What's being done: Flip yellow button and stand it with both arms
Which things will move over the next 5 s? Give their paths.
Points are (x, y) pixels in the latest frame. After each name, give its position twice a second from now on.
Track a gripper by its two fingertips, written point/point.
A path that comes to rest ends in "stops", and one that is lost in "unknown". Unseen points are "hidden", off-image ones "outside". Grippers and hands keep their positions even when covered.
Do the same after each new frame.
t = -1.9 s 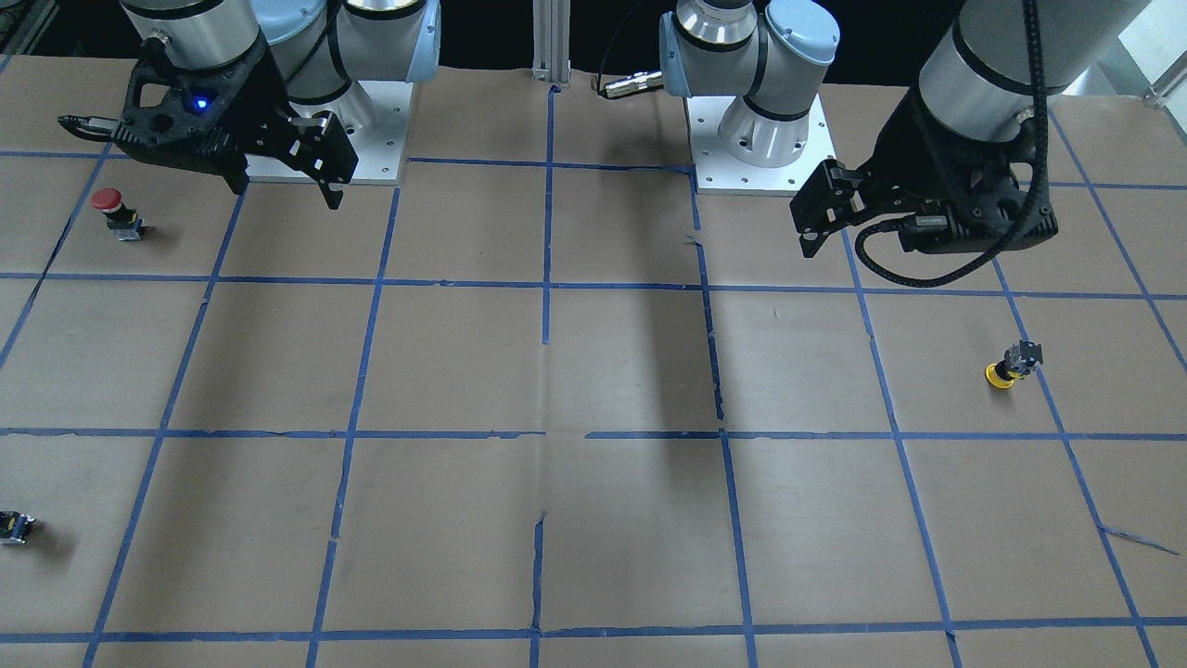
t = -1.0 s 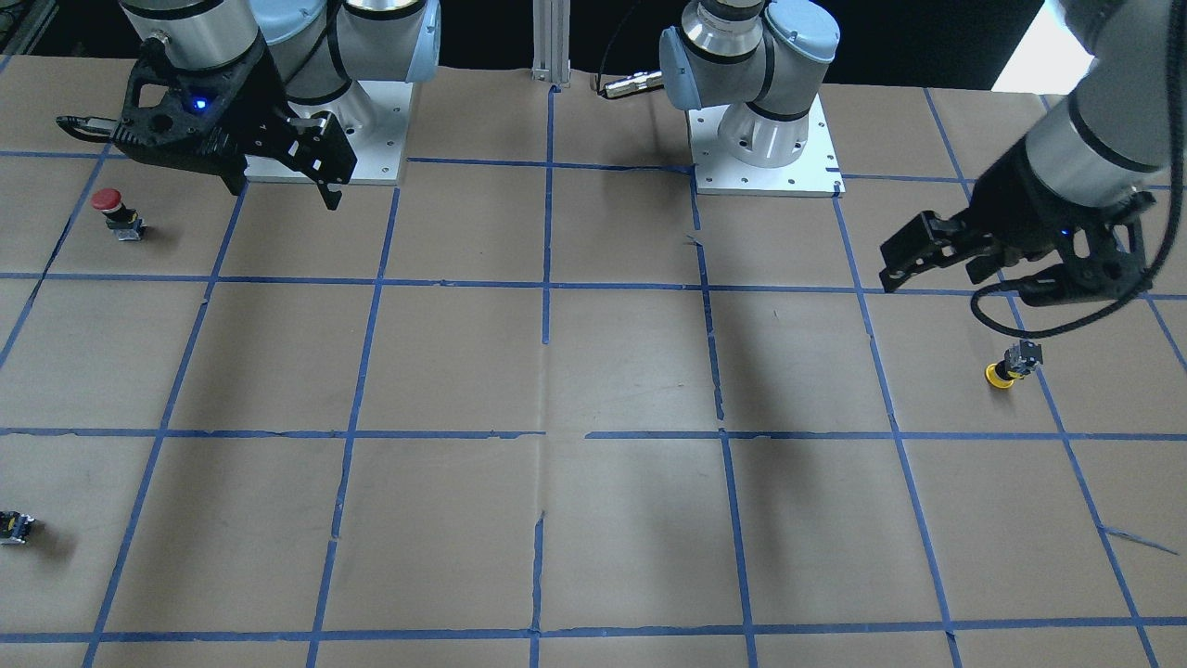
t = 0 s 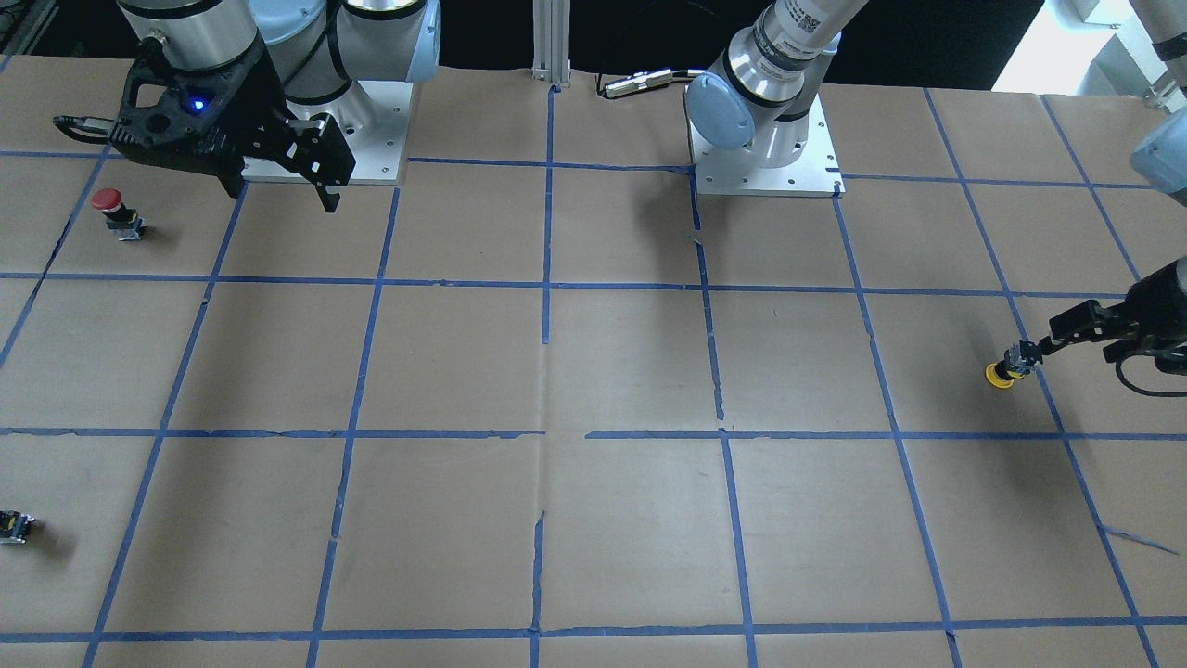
yellow push button: (1013, 366) (1013, 366) (1013, 366) (1013, 366) (1013, 366) (1002, 360) (989, 353) (905, 334) (788, 298) (686, 232) (585, 165)
robot's left gripper: (1103, 355)/(1044, 348) (1039, 354)/(983, 348) (1041, 353)/(987, 347) (1045, 355)/(994, 348) (1041, 359)/(996, 349) (1035, 360)/(1004, 352) (1033, 356)/(1011, 350) (913, 325)/(892, 315) (768, 276)/(754, 259) (650, 205)/(645, 178) (587, 159)/(588, 128)
robot's right gripper: (330, 205)/(244, 192) (330, 206)/(243, 193) (328, 205)/(241, 191) (328, 205)/(242, 191) (326, 205)/(241, 191) (326, 205)/(241, 191) (325, 205)/(240, 191) (327, 214)/(244, 196) (361, 205)/(292, 178) (418, 177)/(370, 144) (412, 160)/(393, 119)

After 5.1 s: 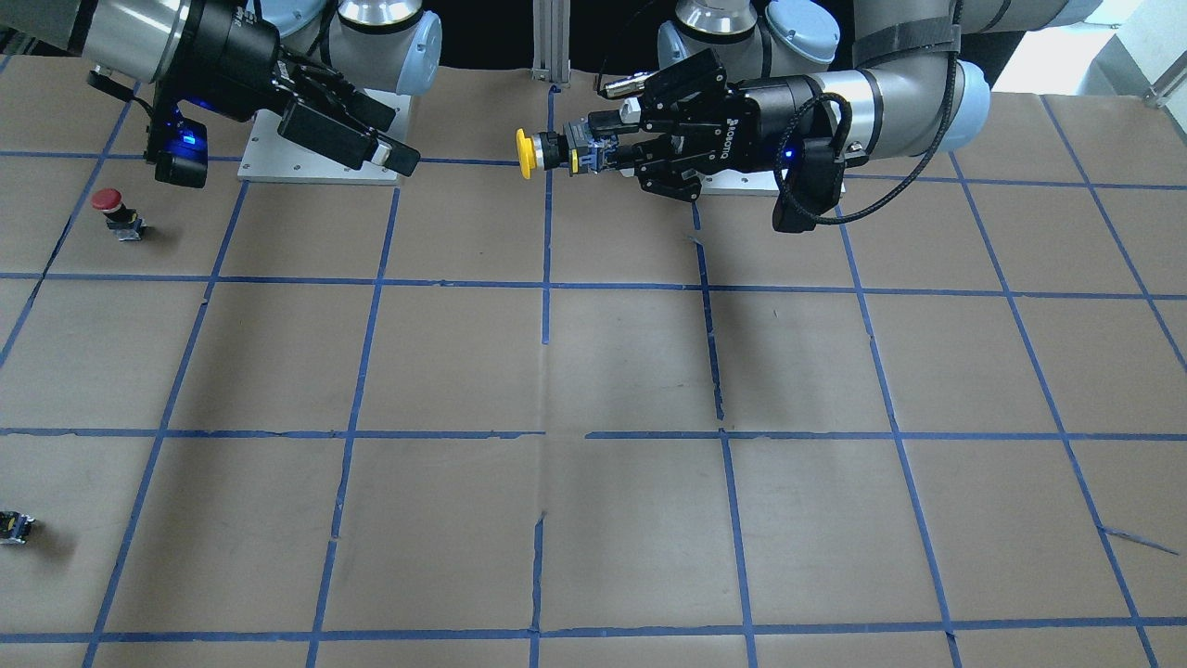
yellow push button: (562, 150) (549, 139) (536, 128) (537, 127) (537, 126) (538, 124) (537, 123) (536, 123) (532, 123) (529, 124) (431, 163)
robot's left gripper: (585, 156)/(586, 126) (565, 143)/(567, 113) (558, 139)/(560, 109) (558, 138)/(560, 108) (559, 137)/(561, 107) (560, 134)/(561, 103) (559, 133)/(561, 103) (559, 129)/(561, 98) (565, 132)/(567, 88) (586, 155)/(594, 70) (671, 199)/(662, 134)
robot's right gripper: (406, 153)/(395, 109) (428, 142)/(429, 92) (470, 143)/(463, 87) (487, 149)/(479, 96) (497, 151)/(489, 97) (504, 158)/(497, 102) (511, 151)/(504, 104) (518, 144)/(515, 116) (513, 146)/(511, 120) (497, 154)/(495, 128) (422, 185)/(418, 163)

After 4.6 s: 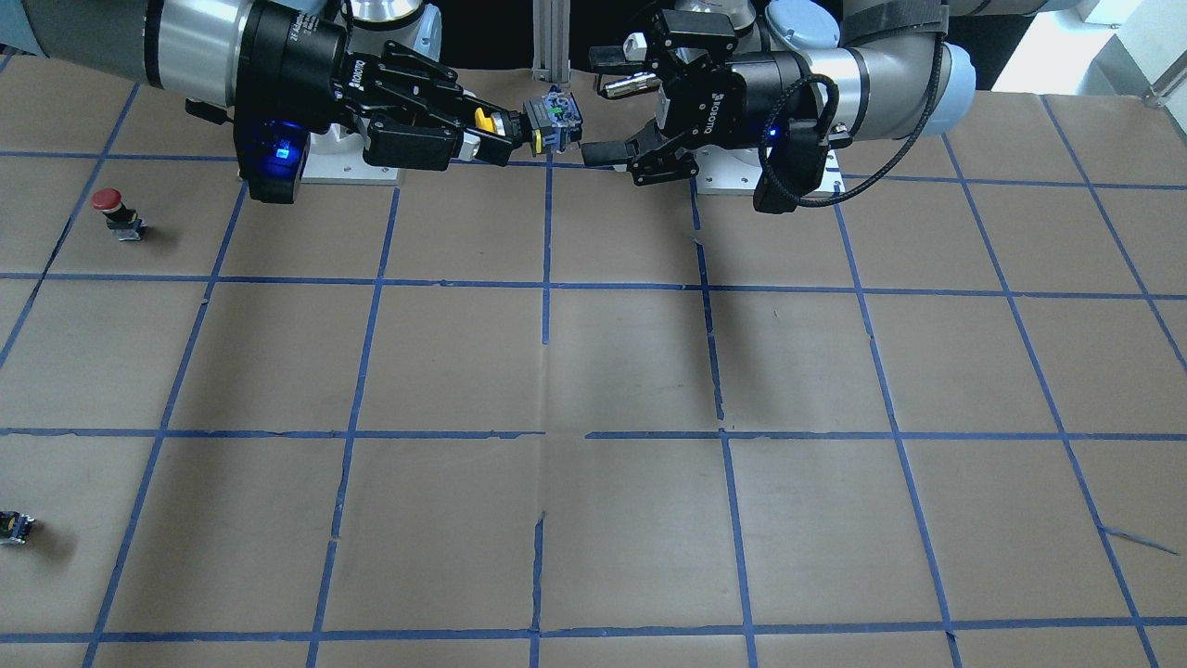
yellow push button: (529, 124) (418, 168) (306, 213) (163, 265) (110, 291) (60, 315) (38, 337) (47, 354) (53, 362) stops
robot's left gripper: (593, 160)/(599, 76) (682, 204)/(670, 142) (810, 260)/(764, 224) (912, 274)/(834, 260) (883, 250)/(793, 246) (877, 262)/(790, 258) (882, 265)/(797, 260) (889, 263)/(803, 259) (900, 255)/(815, 254) stops
robot's right gripper: (488, 158)/(487, 132) (415, 189)/(410, 167) (313, 216)/(288, 203) (185, 263)/(150, 258) (104, 297)/(66, 301) (61, 304)/(25, 312) (43, 343)/(12, 352) (59, 353)/(30, 362) (65, 355)/(37, 365) stops

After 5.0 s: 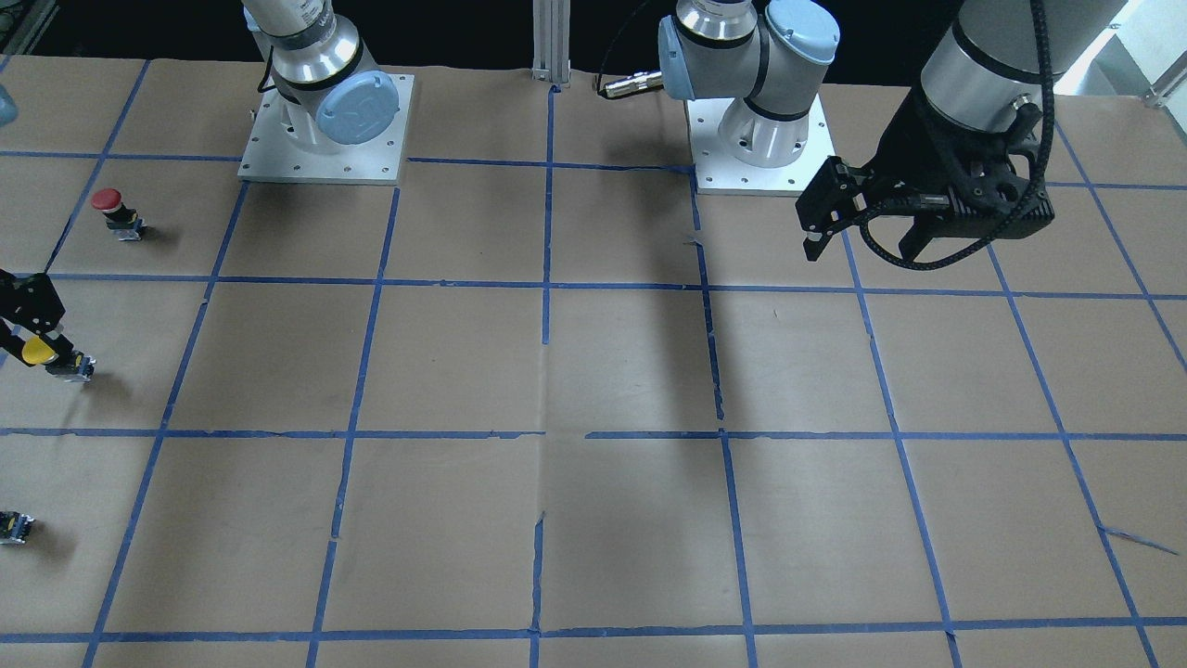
robot's right gripper: (70, 353)/(42, 362) (72, 352)/(45, 361) (73, 352)/(46, 361) (76, 349)/(43, 359) (76, 342)/(33, 354) (53, 317)/outside (71, 285)/outside (186, 245)/(108, 240) (304, 182)/(219, 174) (335, 195)/(247, 184) (298, 211)/(211, 195)

